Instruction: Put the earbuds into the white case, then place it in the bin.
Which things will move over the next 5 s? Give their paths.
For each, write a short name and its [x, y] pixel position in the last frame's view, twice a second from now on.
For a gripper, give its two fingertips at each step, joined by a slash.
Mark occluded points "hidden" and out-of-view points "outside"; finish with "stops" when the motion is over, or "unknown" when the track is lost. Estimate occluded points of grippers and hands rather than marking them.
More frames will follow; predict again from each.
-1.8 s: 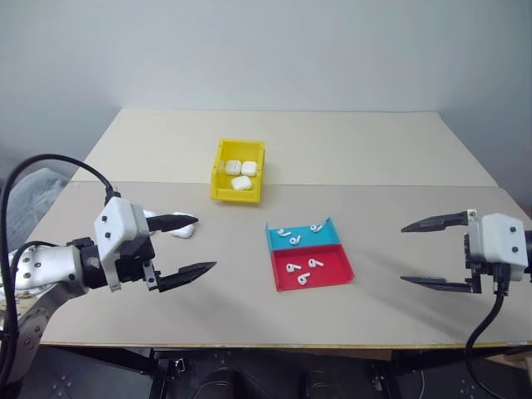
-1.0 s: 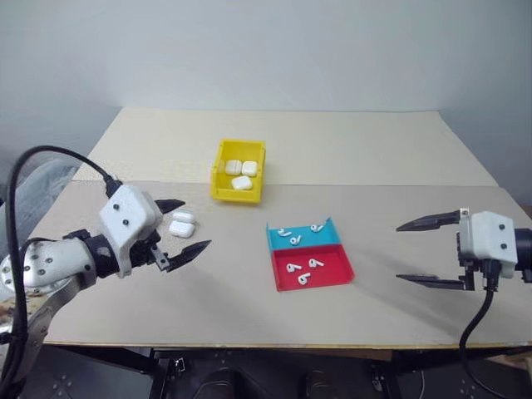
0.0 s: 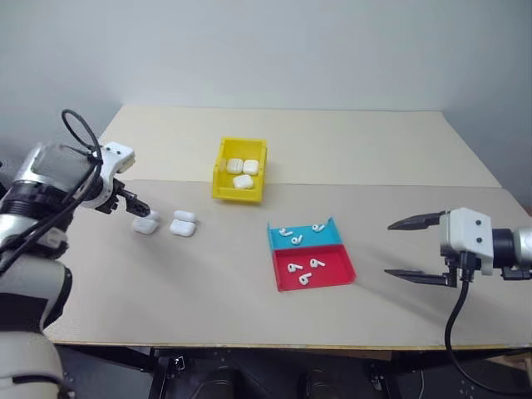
white earbud case: [145, 222] [145, 222] [145, 222] [146, 221] [149, 221] [174, 190] [230, 206] [241, 248] [247, 253] stops
left gripper: [146, 208]/[150, 213] [143, 213]/[157, 224] [141, 217]/[161, 231] [142, 218]/[162, 231] [142, 219]/[162, 229] [167, 187]/[188, 202] [223, 195]/[243, 221] [241, 233]/[255, 263] [247, 237]/[261, 267] stops
right gripper: [387, 228]/[384, 270] [385, 228]/[380, 269] [386, 230]/[380, 269] [387, 231]/[381, 270] [387, 231]/[381, 270] [385, 224]/[380, 266] [354, 228]/[365, 273] [319, 242]/[335, 278] [313, 250]/[322, 273] [311, 254]/[318, 272] [312, 256]/[317, 273]

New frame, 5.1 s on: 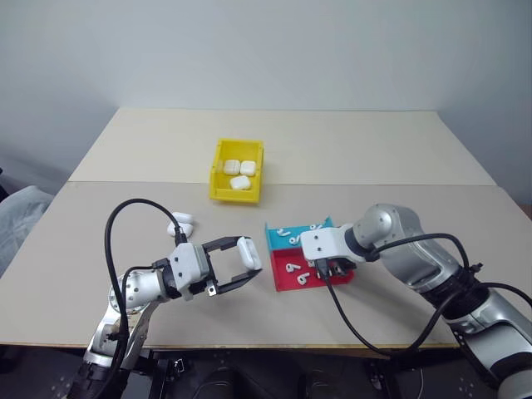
white earbud case: [249, 254] [250, 254] [250, 253] [250, 253] [256, 251] [271, 246] [286, 242] [289, 238] [290, 233] [289, 229] [277, 238]
white earbud: [315, 263] [315, 263] [315, 263] [315, 263] [318, 249] [326, 212] [333, 175] [320, 187] [303, 203] [293, 214] [281, 228]
left gripper: [249, 239]/[262, 268] [249, 238]/[263, 268] [249, 238]/[263, 268] [249, 238]/[263, 267] [256, 235]/[270, 267] [275, 228]/[287, 267] [294, 222]/[303, 267] [297, 218]/[307, 263] [295, 213]/[309, 258] [294, 210]/[307, 254] [284, 220]/[293, 260]
right gripper: [312, 257]/[317, 273] [311, 258]/[315, 272] [311, 259]/[314, 269] [312, 260]/[313, 268] [314, 244]/[316, 254] [321, 204]/[321, 219] [328, 164]/[326, 185] [315, 175]/[313, 197] [299, 191]/[298, 211] [291, 202]/[291, 224] [297, 206]/[298, 235]

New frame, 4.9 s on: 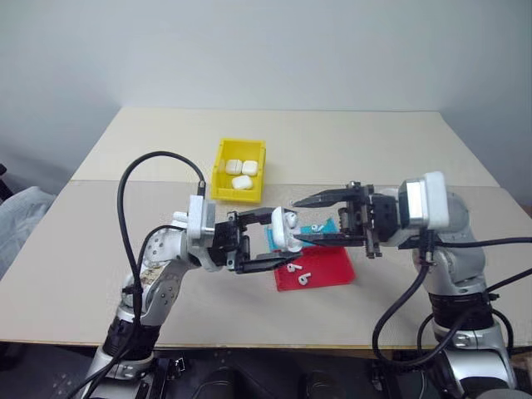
white earbud case: [287, 230] [240, 269] [243, 271] [247, 273] [250, 271] [251, 271] [251, 272] [250, 272] [250, 272] [249, 272] [256, 235]
white earbud: [290, 220] [243, 260] [244, 262] [247, 263] [250, 261] [251, 261] [251, 262] [250, 262] [250, 262] [249, 263] [256, 226]
white earbud: [317, 228] [311, 226] hidden hidden hidden hidden hidden hidden hidden hidden [299, 175]
left gripper: [294, 212]/[303, 254] [243, 252]/[253, 288] [243, 254]/[257, 288] [245, 256]/[262, 288] [248, 255]/[265, 287] [249, 254]/[266, 286] [248, 255]/[265, 287] [248, 255]/[265, 287] [247, 256]/[264, 287] [247, 256]/[263, 287] [251, 219]/[271, 252]
right gripper: [293, 204]/[293, 237] [313, 211]/[319, 229] [307, 217]/[316, 231] [304, 222]/[313, 232] [303, 222]/[312, 232] [303, 222]/[311, 232] [303, 222]/[311, 232] [303, 223]/[310, 231] [303, 223]/[309, 230] [303, 224]/[308, 229] [298, 179]/[299, 191]

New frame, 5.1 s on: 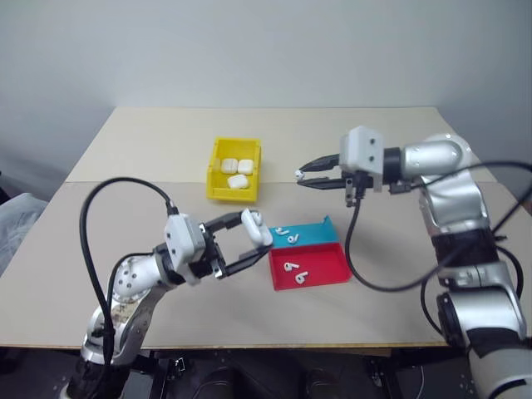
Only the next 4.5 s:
white earbud case: [257, 228] [273, 216] [282, 209] [282, 210] [284, 210] [291, 214] [308, 222] [307, 222] [277, 137] [252, 165]
white earbud: [257, 219] [274, 208] [283, 201] [284, 201] [285, 201] [287, 202] hidden hidden hidden hidden
white earbud: [299, 175] [299, 188] [297, 202] [294, 211] [292, 216] [293, 219] hidden hidden hidden hidden
left gripper: [252, 212]/[273, 245] [270, 201]/[290, 236] [280, 194]/[300, 230] [280, 195]/[300, 231] [282, 195]/[301, 232] [288, 198]/[308, 235] [303, 205]/[322, 240] [302, 204]/[318, 239] [267, 126]/[292, 146] [244, 158]/[258, 169]
right gripper: [298, 170]/[297, 183] [299, 182]/[295, 196] [299, 195]/[292, 210] [295, 204]/[289, 220] [293, 205]/[286, 230] [291, 208]/[284, 232] [280, 213]/[279, 221] [296, 212]/[296, 216] [324, 171]/[323, 175] [332, 190]/[332, 192]

